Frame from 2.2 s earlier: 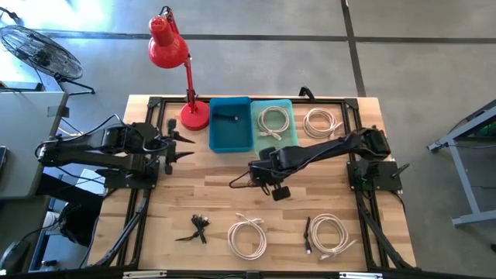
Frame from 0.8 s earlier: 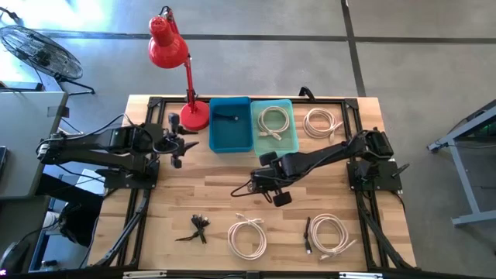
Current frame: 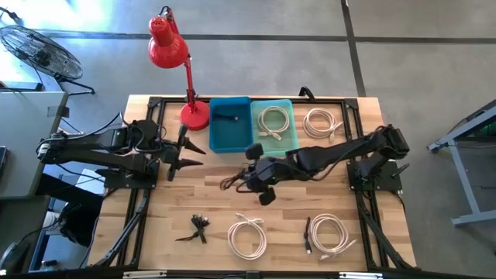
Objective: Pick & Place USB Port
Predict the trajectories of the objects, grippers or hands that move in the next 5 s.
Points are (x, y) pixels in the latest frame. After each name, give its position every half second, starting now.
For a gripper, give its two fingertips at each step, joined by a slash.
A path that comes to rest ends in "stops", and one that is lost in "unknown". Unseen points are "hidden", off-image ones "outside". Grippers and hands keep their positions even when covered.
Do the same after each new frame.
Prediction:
bundled black USB cable: (235, 178) (230, 176) (224, 173) (222, 170) (222, 168) (223, 166) (224, 163) (225, 157) (225, 150) (227, 138) (230, 126)
robot's left gripper: (206, 154)/(203, 163) (217, 158)/(214, 167) (223, 167)/(219, 175) (223, 169)/(218, 178) (227, 171)/(222, 180) (226, 172)/(224, 175) (228, 169)/(227, 171) (231, 157)/(230, 158) (230, 152)/(230, 154) (228, 131)/(228, 132) (236, 130)/(236, 131)
robot's right gripper: (241, 178)/(241, 178) (228, 175)/(227, 174) (227, 174)/(227, 173) (227, 168)/(227, 168) (227, 167)/(227, 166) (227, 166)/(227, 166) (228, 165)/(227, 161) (248, 149)/(251, 137) (274, 150)/(278, 139) (284, 145)/(287, 135) (286, 140)/(289, 130)

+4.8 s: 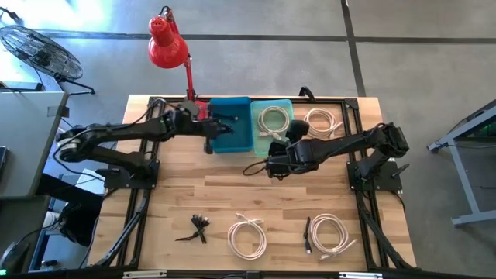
robot's left gripper: (232, 129)/(232, 130) (235, 125)/(235, 127) (231, 121)/(231, 122) (231, 123)/(230, 127) (230, 119)/(229, 129) (225, 126)/(223, 137) (203, 137)/(200, 148) (197, 149)/(193, 160) (203, 148)/(200, 158) (203, 146)/(200, 157) (202, 151)/(200, 161)
robot's right gripper: (285, 142)/(288, 132) (287, 139)/(289, 129) (287, 140)/(290, 130) (287, 139)/(290, 129) (296, 135)/(298, 125) (316, 132)/(321, 121) (339, 150)/(345, 141) (323, 194)/(326, 187) (331, 218)/(335, 212) (329, 226)/(333, 222) (334, 222)/(337, 218)

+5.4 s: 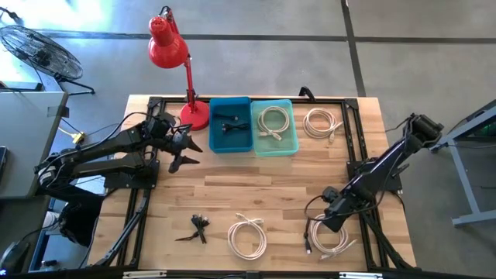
coiled white cable: (330, 236) (330, 236) (330, 236) (330, 236) (330, 236) (330, 236) (331, 236) (312, 218) (301, 210) (290, 206) (272, 187)
short black USB cable: (308, 235) (308, 235) (308, 235) (308, 235) (308, 235) (308, 235) (308, 235) (292, 218) stops
robot's left gripper: (202, 152)/(200, 162) (202, 152)/(200, 163) (202, 152)/(200, 163) (202, 152)/(200, 163) (202, 152)/(200, 163) (202, 151)/(200, 161) (202, 151)/(200, 161) (208, 141)/(206, 152) (210, 138)/(207, 150) (210, 137)/(207, 151) (215, 139)/(208, 162)
robot's right gripper: (336, 219)/(340, 215) (335, 222)/(338, 217) (335, 222)/(339, 217) (333, 224)/(336, 219) (332, 219)/(334, 214) (331, 219)/(333, 214) (332, 215)/(332, 214) (318, 198)/(319, 198) (304, 189)/(304, 189) (292, 184)/(292, 184) (276, 169)/(276, 169)

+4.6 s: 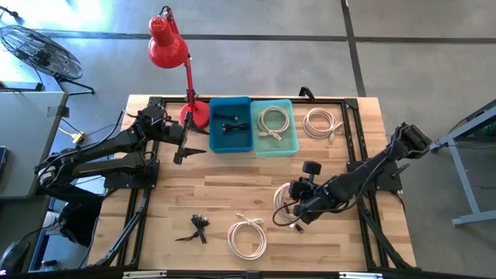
coiled white cable: (288, 205) (268, 182) (253, 171) (252, 171) (251, 171) (250, 169) (249, 158) (248, 154) (249, 152) stops
robot's left gripper: (211, 135)/(207, 151) (217, 141)/(210, 164) (230, 146)/(227, 169) (247, 160)/(241, 183) (247, 171)/(239, 193) (247, 171)/(239, 194) (248, 165)/(242, 188) (247, 157)/(245, 181) (246, 160)/(246, 169) (246, 164)/(246, 165) (245, 163)/(245, 165)
robot's right gripper: (292, 183)/(292, 182) (270, 164)/(270, 164) (251, 155)/(252, 155) (242, 151)/(242, 151) (242, 151)/(242, 151) (252, 148)/(252, 148) (248, 140)/(249, 140) (248, 137)/(248, 137) (246, 140)/(246, 139) (249, 148)/(251, 141) (267, 151)/(271, 144)

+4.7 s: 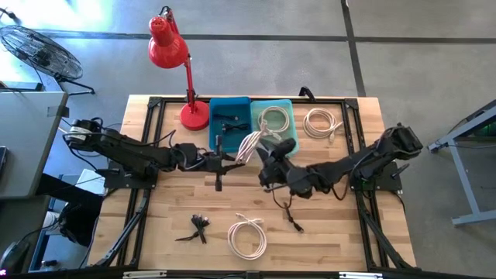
coiled white cable: (250, 146) (251, 155) (253, 164) (255, 161) (267, 162) (276, 121) (269, 125) stops
robot's left gripper: (246, 163)/(246, 164) (246, 170)/(246, 172) (246, 178)/(246, 180) (247, 175)/(245, 182) (235, 144)/(236, 154) (232, 144)/(234, 154) (234, 154)/(233, 165) (233, 156)/(232, 166) (233, 157)/(232, 167) (230, 163)/(228, 173) (230, 170)/(227, 181)
robot's right gripper: (257, 148)/(259, 140) (266, 154)/(271, 147) (253, 154)/(257, 144) (257, 142)/(257, 141) (271, 144)/(271, 144) (282, 103)/(283, 102) (273, 112)/(273, 111) (275, 117)/(277, 114) (274, 119)/(280, 110) (272, 172)/(275, 165) (290, 213)/(295, 205)

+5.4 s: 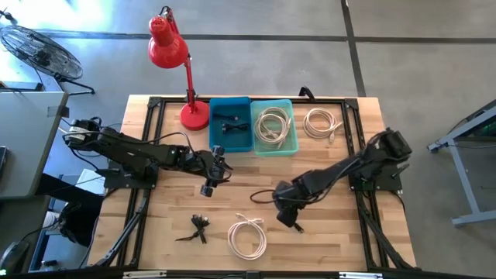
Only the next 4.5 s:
short black USB cable: (293, 217) (296, 211) (298, 207) hidden (261, 184) (252, 181) (247, 176) (246, 173) (248, 169) (252, 164)
robot's left gripper: (233, 170)/(230, 181) (234, 165)/(231, 174) (236, 162)/(234, 172) (244, 173)/(240, 184) (248, 174)/(244, 186) (248, 174)/(244, 187) (248, 171)/(245, 184) (248, 167)/(247, 179) (248, 169)/(248, 170) (249, 168)/(249, 168)
robot's right gripper: (288, 214)/(293, 206) (289, 212)/(294, 205) (293, 204)/(293, 204) (274, 186)/(274, 186) (260, 182)/(260, 182) (252, 179)/(252, 179) (247, 176)/(247, 176) (246, 173)/(246, 172) (246, 171)/(246, 170) (251, 171)/(250, 163)

